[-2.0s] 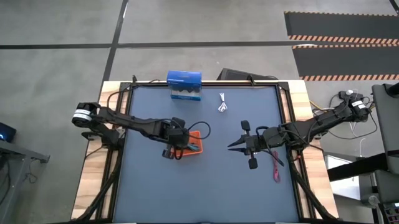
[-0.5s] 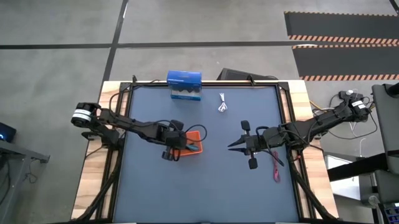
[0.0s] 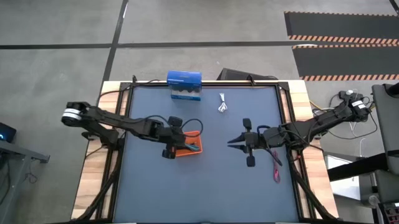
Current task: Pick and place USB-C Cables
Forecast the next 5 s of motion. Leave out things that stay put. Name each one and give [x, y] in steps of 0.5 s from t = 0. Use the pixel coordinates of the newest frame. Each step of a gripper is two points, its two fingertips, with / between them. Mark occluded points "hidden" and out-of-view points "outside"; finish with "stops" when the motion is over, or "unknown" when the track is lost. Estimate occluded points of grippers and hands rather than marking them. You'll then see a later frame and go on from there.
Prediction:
robot's left gripper: [183, 140]/[183, 140] [188, 132]/[188, 132] [179, 124]/[179, 124] [171, 122]/[171, 122] stops
robot's right gripper: [227, 145]/[227, 143] [211, 141]/[211, 139] [194, 137]/[194, 135] [180, 137]/[180, 135] [173, 140]/[173, 138] [175, 137]/[175, 137] [175, 138]/[175, 138] [177, 140]/[177, 140] [176, 139]/[176, 139] [179, 141]/[179, 141] [179, 141]/[179, 141]

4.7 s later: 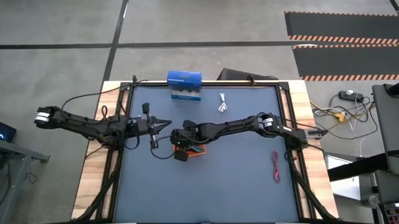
white bundled USB-C cable: [223, 103] [223, 103] [223, 103] [223, 103] [223, 103] [223, 103] [223, 103] [223, 103] [222, 101] [212, 101] [198, 117]
robot's right gripper: [178, 141]/[178, 141] [179, 142]/[180, 141] [178, 142]/[179, 139] [201, 119]/[201, 118] [218, 98]/[221, 96] [219, 100]/[225, 98] [220, 103]/[225, 101] [221, 101]/[222, 101] [219, 98]/[220, 97] [213, 101]/[214, 101] [200, 115]/[200, 114]

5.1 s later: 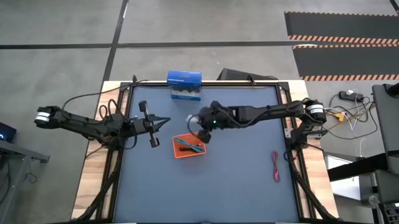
white bundled USB-C cable: [195, 121] [192, 127] [189, 133] [186, 139] stops
robot's left gripper: [169, 118]/[169, 118] [169, 118]/[169, 118] [169, 118]/[169, 118] [169, 118]/[169, 118] [169, 118]/[169, 118] [169, 118]/[169, 118] [171, 119]/[171, 119] [179, 132]/[179, 132] [183, 138]/[183, 138] [182, 136]/[182, 136] [182, 135]/[182, 135]
robot's right gripper: [198, 121]/[198, 121] [190, 135]/[190, 135] [186, 140]/[186, 139] [188, 140]/[188, 139] [188, 140]/[188, 139] [188, 139]/[188, 136] [190, 141]/[191, 136] [202, 147]/[202, 145] [211, 147]/[211, 146] [238, 151]/[239, 151] [269, 170]/[269, 170]

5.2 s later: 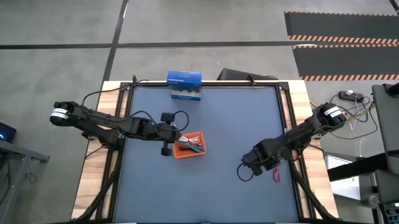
pink bundled USB-C cable: [276, 167] [276, 167] [275, 167] [274, 167] [262, 161] [234, 151] [221, 147] [213, 153] [211, 153] stops
robot's left gripper: [182, 135]/[182, 135] [182, 135]/[182, 135] [182, 135]/[182, 135] [182, 135]/[182, 135] [183, 135]/[183, 135] [194, 139]/[194, 139] [196, 141]/[196, 141] [199, 143]/[199, 143] [204, 148]/[203, 156] [210, 152]/[209, 159] [209, 155]/[209, 156]
robot's right gripper: [272, 169]/[272, 169] [273, 167]/[277, 165] [272, 167]/[278, 164] [273, 166]/[274, 166] [262, 164]/[263, 164] [229, 152]/[229, 152] [214, 147]/[214, 147] [210, 155]/[210, 154] [207, 153]/[207, 153] [207, 152]/[207, 152] [207, 153]/[207, 149]

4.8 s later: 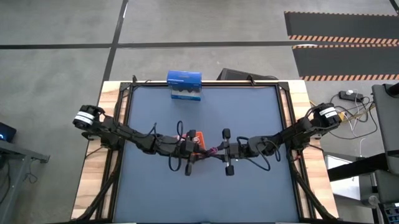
pink bundled USB-C cable: [209, 152] [205, 151] [193, 146] [190, 146] stops
robot's left gripper: [209, 154]/[209, 156] [206, 154]/[206, 155] [187, 150]/[187, 150] [185, 149]/[185, 149] [188, 148]/[188, 148] [190, 148]/[190, 149] [190, 147]/[190, 148] [190, 147]/[190, 148] [189, 145]/[189, 150] [191, 142]/[192, 148] [196, 145]/[196, 146]
robot's right gripper: [207, 153]/[207, 151] [210, 152]/[210, 144] [226, 139]/[226, 132] [234, 135]/[234, 129] stops

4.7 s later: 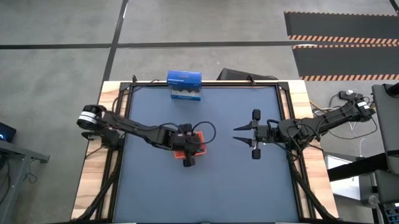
robot's left gripper: [199, 145]/[199, 148] [194, 145]/[194, 145] [193, 145]/[193, 145] [187, 145]/[187, 145] [181, 149]/[181, 149] [181, 150]/[181, 150] [181, 150]/[181, 150] [182, 150]/[182, 150] [194, 149]/[194, 149] [201, 146]/[201, 146] [199, 147]/[199, 147]
robot's right gripper: [233, 136]/[234, 130] [233, 136]/[234, 130] [233, 136]/[234, 130] [229, 136]/[229, 133] [206, 140]/[206, 140] [198, 143]/[198, 143] [196, 143]/[196, 143] [196, 142]/[196, 142] [206, 137]/[206, 137] [214, 136]/[214, 136] [216, 137]/[216, 137]

